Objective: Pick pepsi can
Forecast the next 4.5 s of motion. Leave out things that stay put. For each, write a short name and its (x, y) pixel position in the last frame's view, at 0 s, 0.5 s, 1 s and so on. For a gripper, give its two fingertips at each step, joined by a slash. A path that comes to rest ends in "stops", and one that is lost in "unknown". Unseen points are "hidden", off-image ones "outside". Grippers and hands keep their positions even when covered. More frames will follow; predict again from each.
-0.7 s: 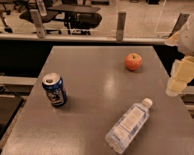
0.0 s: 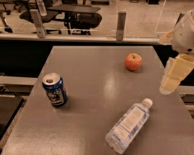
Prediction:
blue pepsi can: (55, 90) (55, 90) (55, 90) (55, 90) (55, 90) (55, 90) (55, 90) (55, 87) (56, 80) (58, 69)
robot gripper: (165, 92)/(159, 42) (141, 91)/(135, 42) (113, 92)/(108, 44) (86, 96)/(84, 48) (70, 101)/(72, 54) (58, 105)/(64, 62) (51, 104)/(58, 72) (48, 97)/(54, 76) (49, 87)/(55, 67) (50, 74)/(56, 54)

